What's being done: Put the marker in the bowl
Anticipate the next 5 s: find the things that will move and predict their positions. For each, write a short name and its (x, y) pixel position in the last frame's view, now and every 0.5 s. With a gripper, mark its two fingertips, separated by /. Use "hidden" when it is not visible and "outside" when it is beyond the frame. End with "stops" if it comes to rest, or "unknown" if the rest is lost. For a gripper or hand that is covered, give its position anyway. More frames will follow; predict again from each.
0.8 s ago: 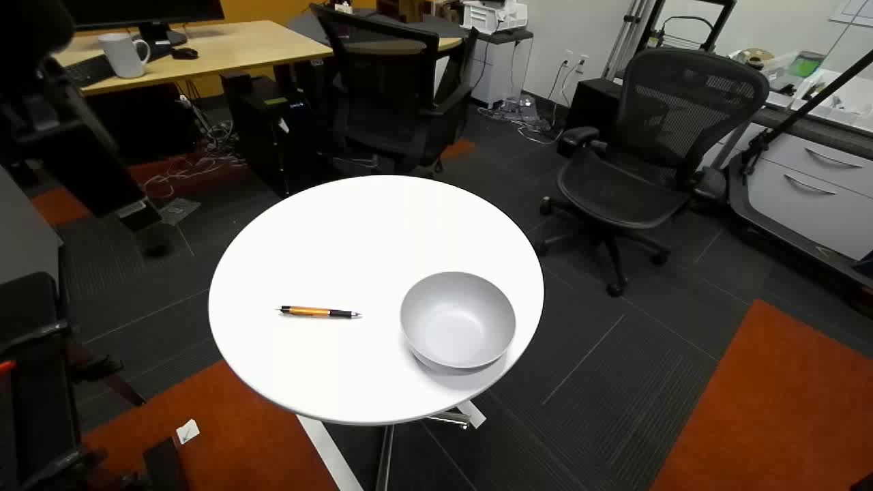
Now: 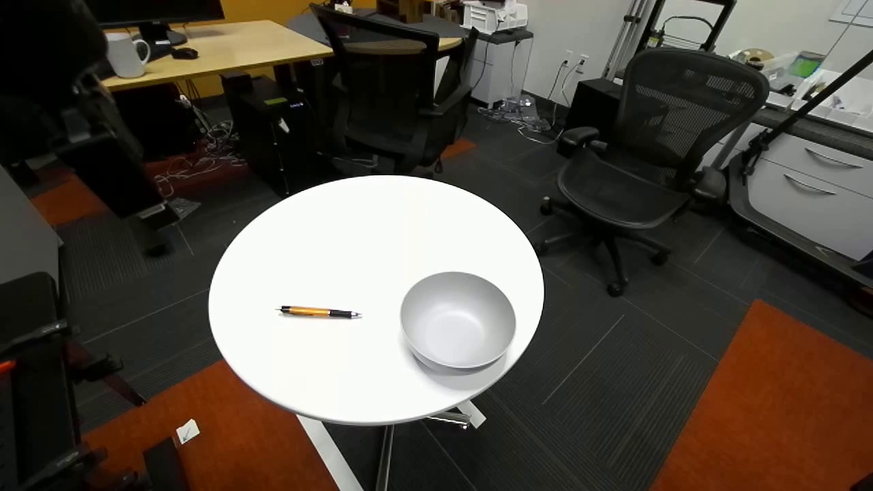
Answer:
orange and black marker: (319, 312) (319, 312) (319, 312) (319, 312) (319, 312) (319, 312) (319, 312) (317, 317) (323, 316) (348, 283) (377, 252)
gripper: (171, 218)/(134, 155) (221, 252)/(214, 195) (259, 292)/(267, 236) (288, 303)/(297, 252) (300, 323)/(312, 275) (303, 332)/(318, 286) (309, 337)/(324, 294) (323, 331)/(329, 312) (330, 321)/(332, 315) (358, 285)/(359, 279) (395, 245)/(396, 238)

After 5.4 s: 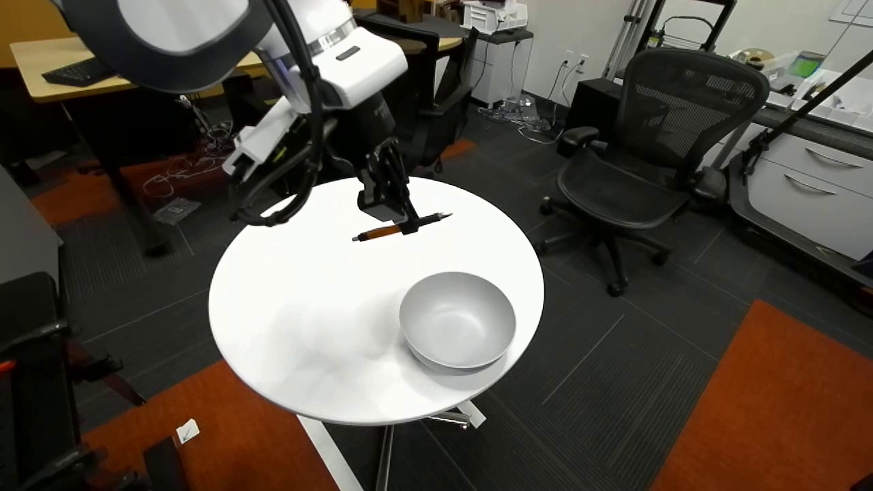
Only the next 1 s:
orange and black marker: (401, 228) (428, 253) (456, 279)
gripper: (413, 229)/(414, 222) (449, 256)/(449, 249) (466, 289)/(467, 282)

